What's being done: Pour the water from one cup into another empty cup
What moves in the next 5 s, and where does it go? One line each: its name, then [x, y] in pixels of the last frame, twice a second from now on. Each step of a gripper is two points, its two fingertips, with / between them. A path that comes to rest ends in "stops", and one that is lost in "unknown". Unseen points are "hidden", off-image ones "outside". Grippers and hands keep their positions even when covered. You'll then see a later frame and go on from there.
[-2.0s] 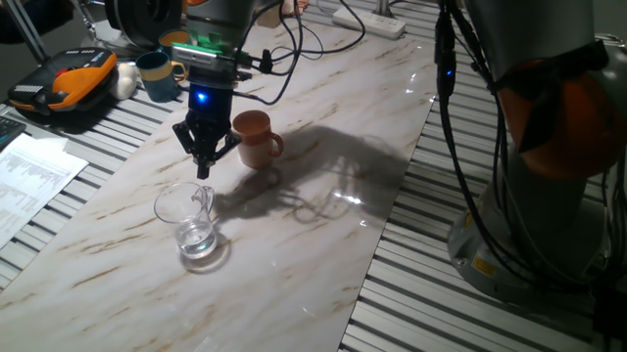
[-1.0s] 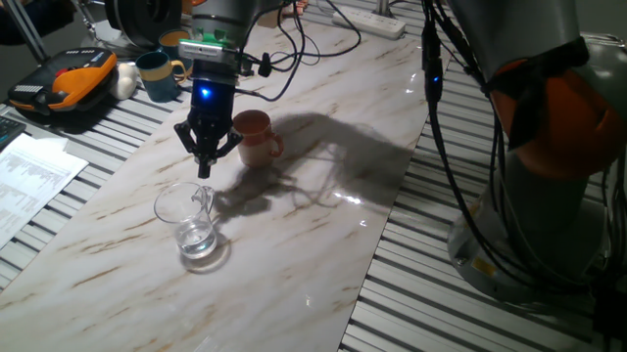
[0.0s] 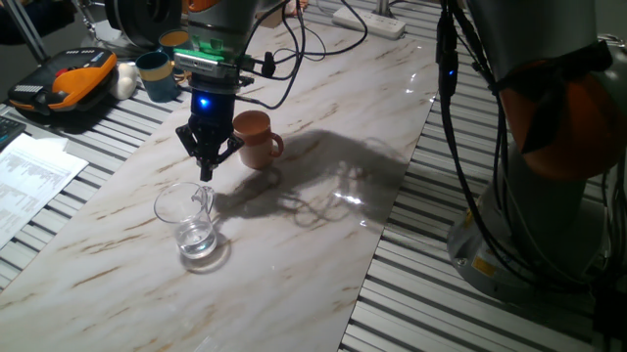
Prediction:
gripper: [205, 179]/[205, 179] [199, 178]/[211, 182] [199, 181]/[212, 185] [200, 185]/[212, 190] stops

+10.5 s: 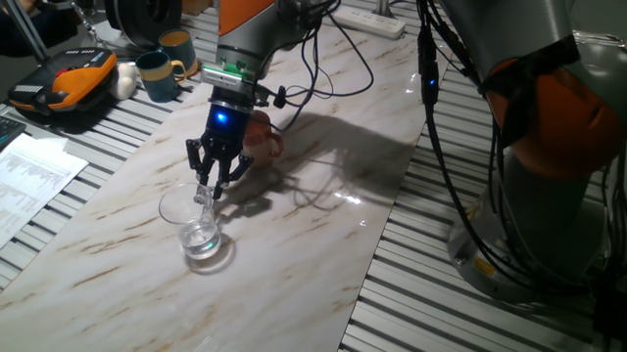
gripper: [201, 194]/[214, 198] [201, 193]/[214, 198] [200, 193]/[213, 197] [199, 194]/[212, 198] [199, 192]/[212, 197] [199, 192]/[212, 197] [198, 191]/[211, 196] [198, 191]/[211, 196] [200, 192]/[208, 195] [199, 190]/[207, 193] [192, 184]/[201, 187]

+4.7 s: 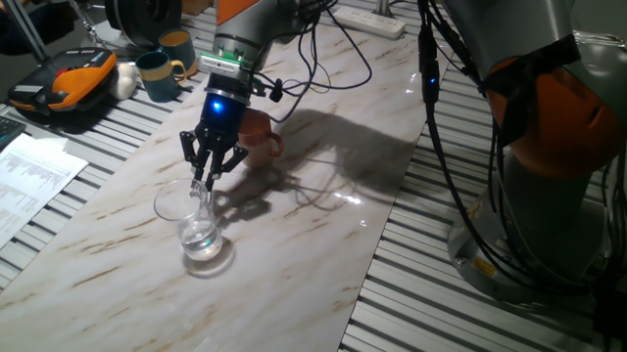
clear glass cup with handle: [190, 218] [183, 211] [181, 204] [181, 198] [182, 192] [184, 185] [186, 178] [186, 175] [186, 173] stops
gripper: [196, 188]/[205, 190] [189, 181]/[198, 184] [186, 172]/[195, 174] [187, 165]/[196, 168] [186, 154]/[195, 157] [188, 149]/[198, 152] [191, 145]/[200, 148] [191, 141]/[200, 144] [193, 139]/[202, 142] [194, 138]/[203, 141] [199, 137]/[209, 140]

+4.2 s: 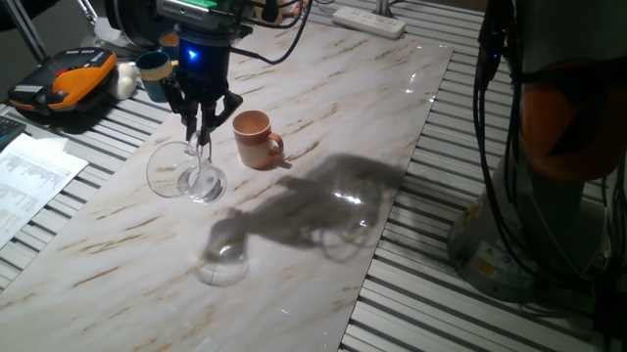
clear glass cup with handle: [186, 173] [188, 172] [190, 170] [191, 169] [191, 169] [196, 170] [194, 169] [194, 167] [198, 151] [204, 140] [213, 131]
gripper: [192, 139]/[202, 142] [196, 137]/[206, 141] [199, 137]/[209, 140] [199, 137]/[209, 140] [199, 136]/[209, 140] [200, 137]/[209, 140] [199, 137]/[209, 140] [199, 136]/[209, 138] [202, 119]/[212, 121] [207, 108]/[216, 110] [213, 100]/[223, 102]

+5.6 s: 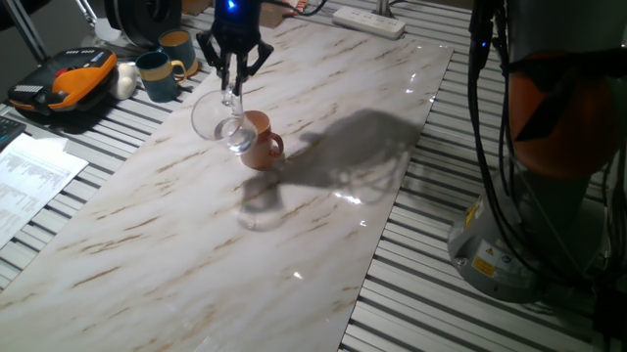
clear glass cup with handle: [224, 121] [233, 116] [244, 112] [249, 112] [251, 111] [250, 111] [249, 111] [249, 107] [250, 97] [259, 88] [268, 79]
gripper: [227, 91]/[236, 94] [235, 86]/[244, 88] [245, 84]/[254, 86] [253, 83]/[262, 85] [253, 83]/[262, 85] [253, 82]/[262, 85] [253, 82]/[261, 85] [253, 78]/[262, 81] [255, 67]/[264, 70] [265, 52]/[273, 55] [274, 46]/[282, 49]

